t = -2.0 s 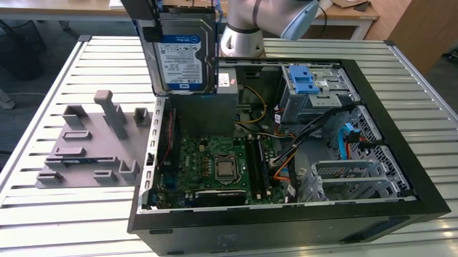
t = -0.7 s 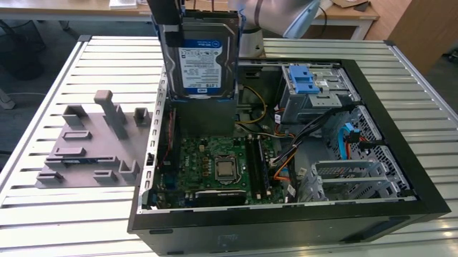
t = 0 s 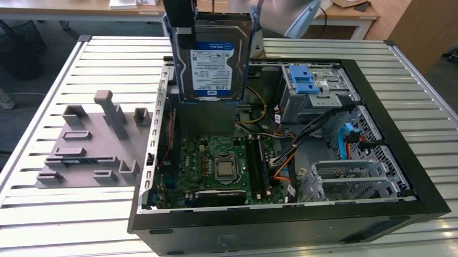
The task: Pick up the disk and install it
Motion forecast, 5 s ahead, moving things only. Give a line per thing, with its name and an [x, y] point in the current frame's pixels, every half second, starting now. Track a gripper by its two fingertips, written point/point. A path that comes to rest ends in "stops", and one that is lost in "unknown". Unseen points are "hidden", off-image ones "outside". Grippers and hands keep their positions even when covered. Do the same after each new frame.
hard disk in blue caddy: [212, 59] [220, 61] [228, 62] [237, 64] [245, 65] [253, 67] [260, 68] [262, 69] [262, 69] [263, 69] [264, 74]
black two-finger gripper: [186, 49]/[188, 42] [195, 51]/[196, 44] [205, 52]/[206, 45] [214, 54]/[214, 47] [223, 55]/[223, 48] [231, 57]/[231, 50] [238, 58]/[238, 51] [240, 59]/[240, 51] [241, 59]/[241, 51] [241, 60]/[241, 52] [242, 65]/[242, 57]

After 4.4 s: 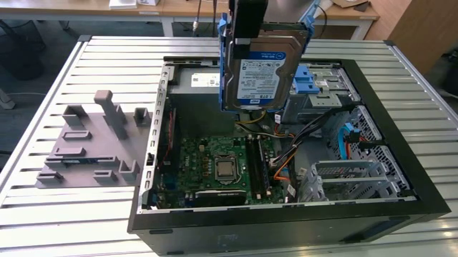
hard disk in blue caddy: [263, 69] [264, 73] [265, 78] [267, 83] [269, 88] [274, 91] [279, 93] [284, 96] [288, 100] [293, 104] [299, 107]
black two-finger gripper: [241, 59]/[241, 51] [242, 64]/[242, 56] [243, 69]/[243, 61] [243, 74]/[243, 66] [245, 81]/[244, 73] [249, 84]/[248, 76] [254, 86]/[253, 78] [258, 90]/[257, 82] [263, 94]/[262, 86] [267, 98]/[266, 90] [274, 102]/[272, 93]

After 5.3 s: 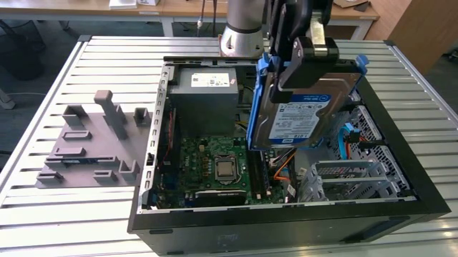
hard disk in blue caddy: [304, 109] [309, 111] [315, 117] [320, 124] [327, 126] [335, 128] [342, 130] [347, 132] [352, 133] [357, 134] [362, 136]
black two-finger gripper: [280, 103]/[278, 94] [286, 106]/[284, 98] [291, 113]/[289, 104] [295, 121]/[293, 112] [304, 124]/[302, 114] [314, 126]/[311, 117] [323, 128]/[320, 119] [330, 130]/[327, 120] [335, 131]/[332, 122] [341, 132]/[338, 123] [347, 134]/[343, 124]

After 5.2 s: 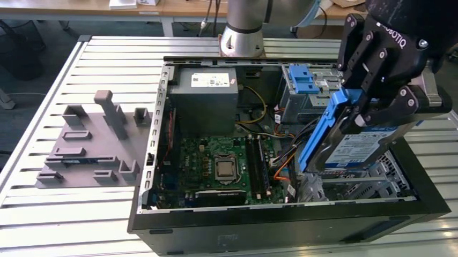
hard disk in blue caddy: [364, 136] [365, 136] [366, 136] [367, 136] [369, 136] [376, 136] [380, 137] [383, 137] [385, 138] [387, 138] [389, 140]
black two-finger gripper: [349, 134]/[346, 125] [351, 134]/[347, 125] [353, 134]/[349, 125] [354, 134]/[350, 125] [355, 134]/[352, 125] [364, 134]/[360, 125] [369, 135]/[365, 125] [372, 135]/[368, 126] [374, 136]/[370, 127] [376, 137]/[372, 128] [377, 138]/[374, 129]

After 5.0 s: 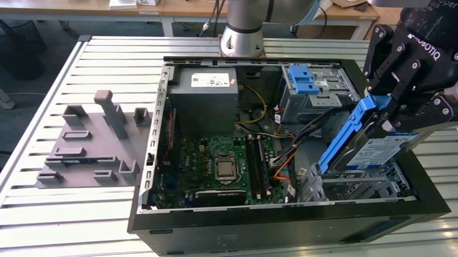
hard disk in blue caddy: [389, 140] [388, 141] [387, 142] [386, 143] [385, 144] [384, 146] [383, 147] [383, 147] [382, 148] [381, 149] [380, 151]
black two-finger gripper: [377, 138]/[374, 129] [376, 140]/[373, 130] [375, 141]/[371, 131] [373, 142]/[370, 132] [372, 143]/[369, 134] [370, 145]/[367, 135] [370, 145]/[366, 136] [369, 146]/[366, 136] [368, 147]/[365, 137] [367, 148]/[363, 139] [365, 149]/[361, 140]

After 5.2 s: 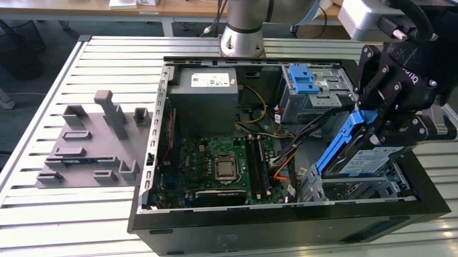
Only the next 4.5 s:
hard disk in blue caddy: [379, 151] [378, 153] [376, 155] [374, 157] [373, 159] [371, 161] [370, 163] [368, 164] [367, 166] [366, 168]
black two-finger gripper: [364, 150]/[361, 141] [363, 152]/[359, 143] [361, 154]/[357, 145] [359, 156]/[355, 147] [357, 158]/[353, 149] [355, 160]/[351, 151] [353, 162]/[349, 153] [351, 164]/[348, 155] [350, 166]/[346, 157] [348, 168]/[344, 158]

